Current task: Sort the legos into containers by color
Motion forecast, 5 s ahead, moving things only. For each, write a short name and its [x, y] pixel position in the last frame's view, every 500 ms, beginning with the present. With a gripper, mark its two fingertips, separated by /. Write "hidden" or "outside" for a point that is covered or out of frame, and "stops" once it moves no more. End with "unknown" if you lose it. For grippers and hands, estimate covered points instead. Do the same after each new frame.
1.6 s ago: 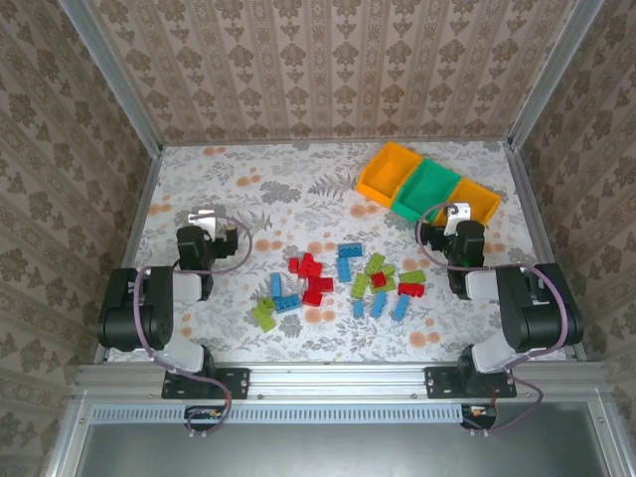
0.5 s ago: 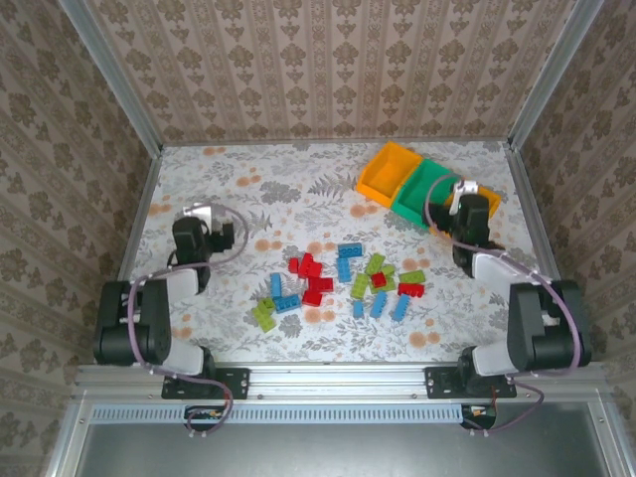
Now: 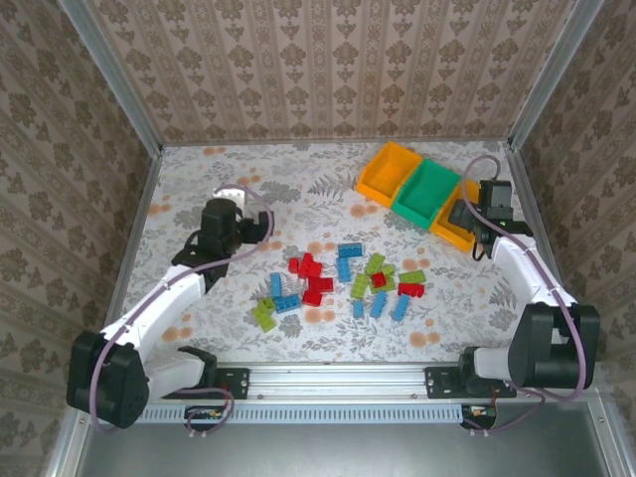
joined orange and green bins: [427, 194] [405, 198] [383, 202] [363, 206] [347, 211] stops
long blue brick: [400, 307] [400, 307] [400, 307] [400, 307] [400, 307] [400, 307] [400, 307] [400, 307] [400, 307] [387, 275] [354, 211]
robot's left gripper: [227, 211]/[264, 213] [235, 239]/[271, 242] [229, 245]/[265, 246] [229, 248]/[265, 249] [230, 250]/[266, 251] [233, 253]/[269, 254] [266, 252]/[300, 265] [286, 252]/[318, 270] [283, 250]/[316, 268] stops
robot's right gripper: [460, 211]/[491, 223] [467, 228]/[487, 237] [460, 224]/[464, 225] [425, 215]/[429, 215] [411, 216]/[415, 215] [399, 212]/[429, 211] [404, 269]/[429, 274] [390, 299]/[414, 303] [395, 306]/[410, 308] [389, 274]/[397, 276] [347, 203]/[354, 204]

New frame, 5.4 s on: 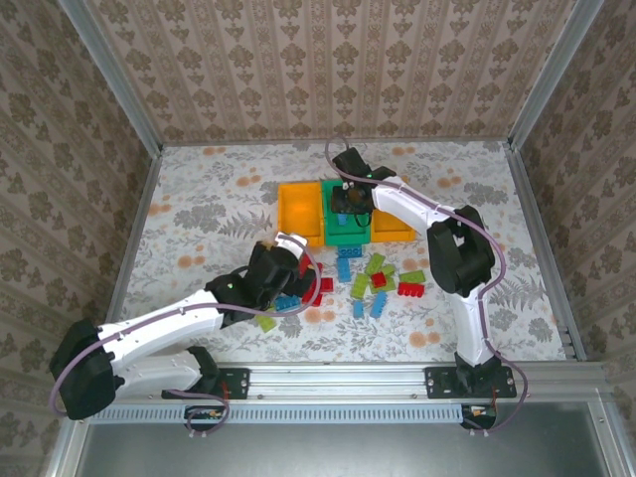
long blue brick: hidden [275, 284] hidden hidden [284, 272] [315, 238] [340, 213] [338, 222] stops
robot's left gripper: [273, 248]/[307, 266] [245, 264]/[280, 270] [261, 279]/[287, 283] [268, 282]/[277, 283] [272, 261]/[279, 261] [325, 208]/[332, 209] [340, 199]/[346, 200] [325, 206]/[349, 209] [308, 213]/[341, 219] [297, 220]/[330, 227] [291, 234]/[325, 243]
robot's right gripper: [338, 206]/[350, 206] [331, 206]/[354, 206] [342, 214]/[367, 214] [349, 220]/[375, 220] [354, 233]/[380, 231] [363, 255]/[389, 254] [373, 282]/[388, 283] [372, 291]/[388, 293] [373, 301]/[389, 302] [374, 294]/[382, 295] [362, 230]/[371, 231]

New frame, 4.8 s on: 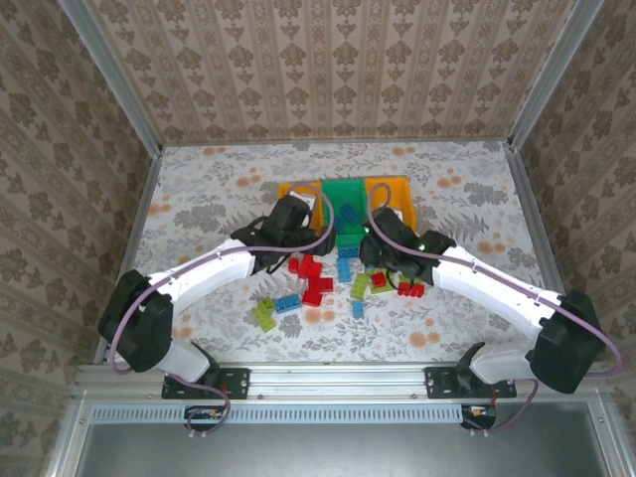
small red brick: [293, 265] hidden hidden hidden hidden hidden hidden hidden hidden hidden [305, 223]
robot's left gripper: [294, 227]/[328, 235] [289, 248]/[322, 259] [282, 263]/[314, 277] [276, 263]/[308, 271] [274, 267]/[301, 269] [274, 263]/[296, 262] [274, 264]/[296, 263] [279, 265]/[291, 264] [280, 258]/[287, 258] [289, 217]/[295, 217] [285, 212]/[306, 212]
robot's right gripper: [367, 250]/[376, 251] [343, 207]/[351, 207] [336, 208]/[349, 208] [335, 211]/[354, 211] [337, 213]/[358, 214] [337, 215]/[359, 215] [338, 216]/[360, 216] [338, 216]/[360, 217] [340, 222]/[363, 222] [352, 243]/[376, 241] [380, 271]/[404, 270]

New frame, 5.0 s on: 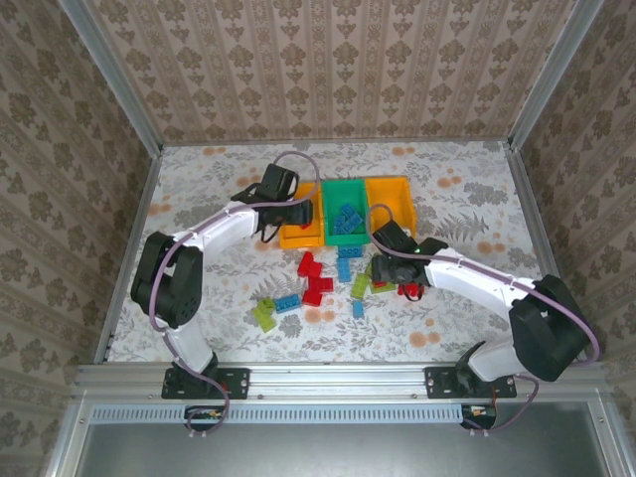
small red brick: [379, 279] hidden hidden hidden hidden [291, 225] [292, 227] [293, 227] hidden [296, 225] [296, 226]
long red brick: [305, 264] [305, 264] [305, 264] [305, 264] [305, 264] [305, 264] [305, 264] [305, 263] [304, 262] [299, 244] [305, 228]
robot's left gripper: [285, 212]/[305, 212] [279, 216]/[312, 219] [271, 225]/[304, 228] [264, 231]/[297, 234] [254, 253]/[286, 257] [274, 267]/[301, 275] [282, 270]/[307, 278] [288, 267]/[312, 276] [295, 267]/[309, 272] [296, 257]/[303, 260] [287, 218]/[297, 220]
robot's right gripper: [380, 271]/[404, 270] [371, 281]/[394, 277] [372, 280]/[384, 278] [342, 236]/[352, 235] [301, 206]/[312, 207] [295, 206]/[313, 208] [306, 209]/[325, 212] [309, 210]/[329, 213] [311, 210]/[331, 214] [319, 216]/[340, 218] [332, 242]/[354, 241]

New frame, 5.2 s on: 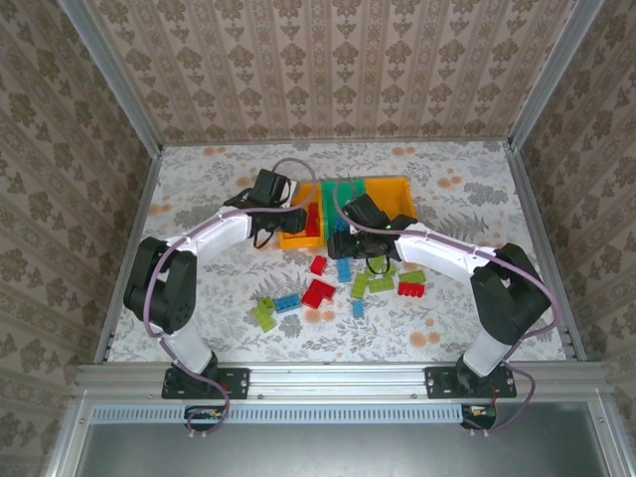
red brick: [318, 265] hidden hidden hidden hidden hidden hidden [312, 228] stops
robot's left gripper: [288, 219]/[301, 221] [272, 219]/[304, 220] [243, 246]/[274, 240] [242, 247]/[273, 241] [240, 247]/[271, 240] [239, 252]/[270, 245] [245, 270]/[277, 266] [249, 294]/[281, 291] [255, 308]/[279, 303] [263, 302]/[279, 299] [257, 292]/[279, 288]
robot's right gripper: [334, 248]/[356, 247] [313, 268]/[335, 257] [309, 273]/[328, 256] [309, 274]/[325, 257] [312, 269]/[321, 259] [303, 234]/[315, 228] [298, 215]/[312, 212] [294, 216]/[316, 211] [297, 218]/[320, 213] [307, 219]/[331, 214] [315, 227]/[339, 223]

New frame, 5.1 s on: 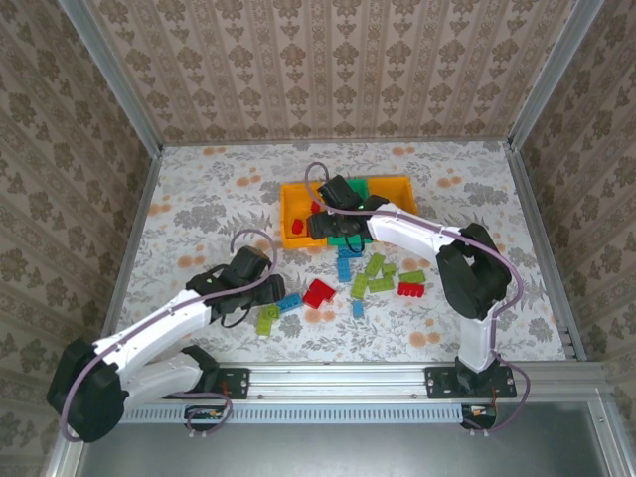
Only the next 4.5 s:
robot's left gripper: [254, 291]/[277, 287] [260, 308]/[285, 309] [262, 308]/[285, 311] [262, 310]/[282, 313] [264, 310]/[280, 313] [267, 307]/[278, 309] [279, 276]/[290, 277] [338, 222]/[348, 225] [380, 198]/[389, 200] [373, 196]/[401, 197]
robot's right gripper: [317, 227]/[341, 223] [325, 224]/[350, 221] [332, 226]/[357, 223] [335, 227]/[360, 224] [337, 225]/[362, 223] [338, 226]/[363, 224] [347, 218]/[373, 218] [408, 222]/[434, 229] [408, 245]/[433, 251] [389, 260]/[413, 258]

